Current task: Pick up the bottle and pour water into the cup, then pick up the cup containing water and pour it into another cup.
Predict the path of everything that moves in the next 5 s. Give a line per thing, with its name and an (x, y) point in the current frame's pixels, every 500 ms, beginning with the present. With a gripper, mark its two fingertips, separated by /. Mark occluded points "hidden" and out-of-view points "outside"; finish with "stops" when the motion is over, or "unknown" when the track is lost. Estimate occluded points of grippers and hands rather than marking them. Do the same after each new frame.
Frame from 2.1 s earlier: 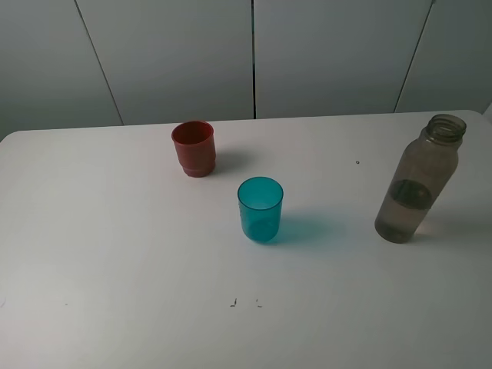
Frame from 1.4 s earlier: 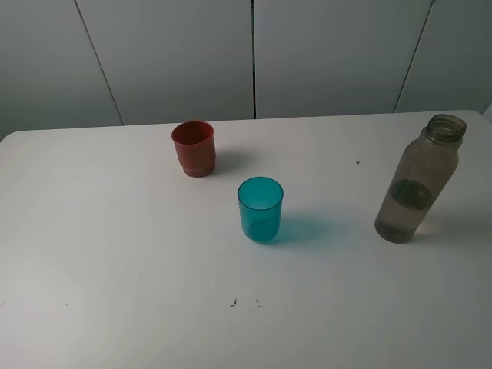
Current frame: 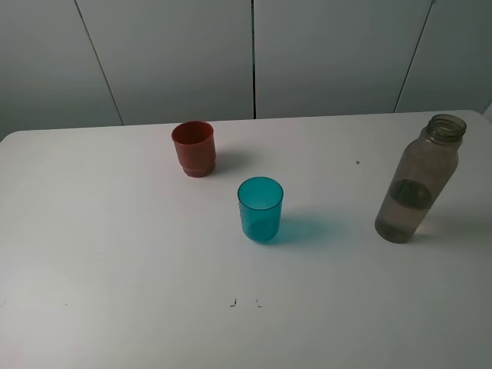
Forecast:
black robot gripper: outside outside outside (418, 187)/(432, 176) (415, 202)/(415, 197) (411, 222)/(393, 223) (406, 231)/(389, 229) (401, 222)/(390, 217) (397, 221)/(387, 214) (397, 225)/(387, 217) (395, 218)/(384, 210)

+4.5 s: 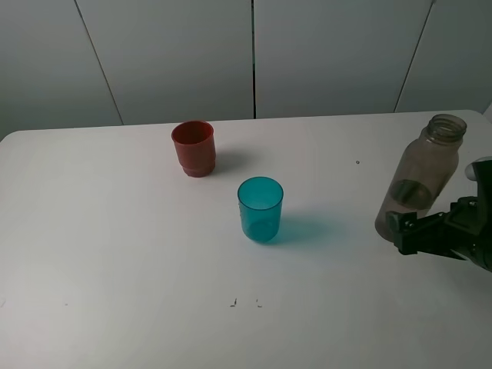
smoky transparent bottle: (419, 180) (419, 180) (419, 180) (419, 180) (419, 180) (419, 180) (419, 180) (419, 179) (417, 178) (417, 178) (418, 163)
black robot gripper: (397, 225)/(387, 217) (395, 218)/(384, 210) (392, 212)/(382, 204) (390, 209)/(381, 198) (387, 206)/(380, 192) (385, 203)/(379, 186) (382, 201)/(377, 182) (381, 201)/(379, 180) (379, 202)/(383, 176) (379, 201)/(383, 175) (379, 185)/(382, 161)

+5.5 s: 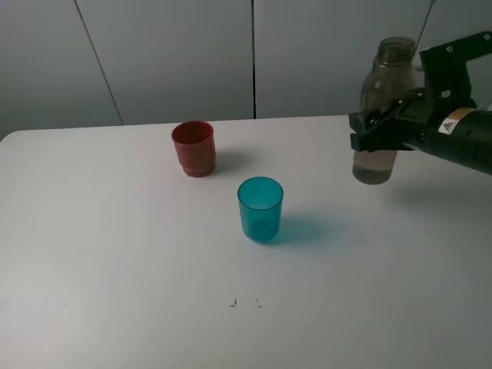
smoky transparent bottle: (384, 111) (364, 111) (352, 114) (334, 121) (326, 126) (318, 131) (309, 135) (308, 135) (307, 133) (305, 133) (302, 132)
black robot gripper: (352, 141)/(350, 118) (338, 146)/(333, 121) (335, 158)/(324, 128) (323, 169)/(308, 137) (323, 177)/(303, 142) (318, 183)/(295, 149) (319, 188)/(294, 153) (325, 186)/(296, 153) stops

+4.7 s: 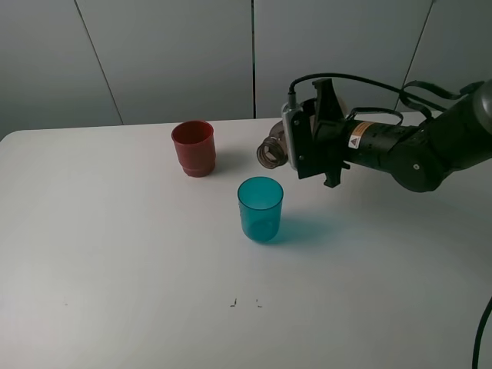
smoky transparent bottle: (304, 132) (301, 131) (300, 131) (300, 130) (300, 129) (299, 126) (298, 120) (297, 118) (295, 118) (293, 121) (293, 128)
black robot gripper: (324, 183)/(295, 151) (325, 183)/(296, 151) (327, 181)/(296, 151) (329, 179)/(297, 150) (331, 177)/(297, 148) (332, 173)/(297, 146) (332, 167)/(296, 140) (332, 165)/(296, 138) (330, 165)/(294, 138) (327, 169)/(291, 141) (316, 182)/(284, 148)

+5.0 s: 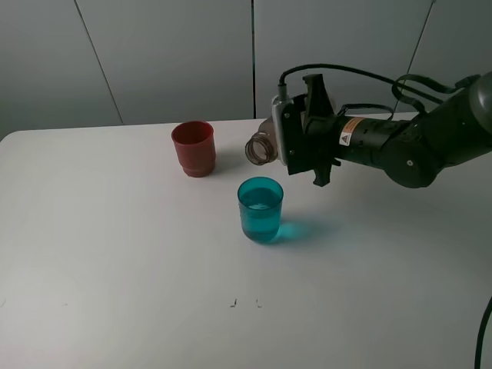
smoky transparent bottle: (293, 129) (300, 120) (339, 94) (349, 96) (352, 102) (351, 105) stops
black robot gripper: (314, 183)/(284, 149) (293, 170)/(278, 137) (313, 121)/(311, 101) (322, 114)/(323, 98) (326, 117)/(327, 103) (325, 119)/(327, 106) (326, 121)/(326, 109) (332, 127)/(324, 118) (341, 149)/(333, 143) (328, 205)/(352, 195) (304, 221)/(332, 179)

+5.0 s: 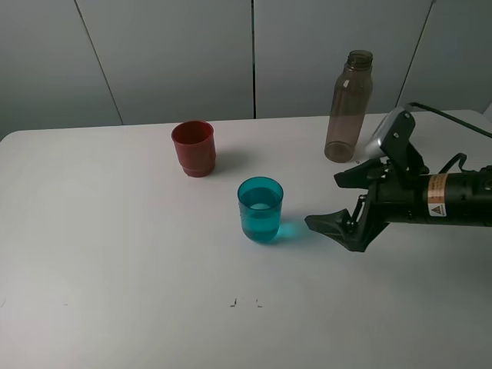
black robot gripper: (305, 220)/(334, 178) (287, 239)/(311, 194) (284, 242)/(309, 199) (270, 249)/(293, 207) (263, 244)/(287, 203) (256, 236)/(280, 197) (249, 229)/(274, 192) (244, 224)/(270, 187) (240, 225)/(266, 185) (235, 227)/(263, 186) (232, 229)/(260, 186)

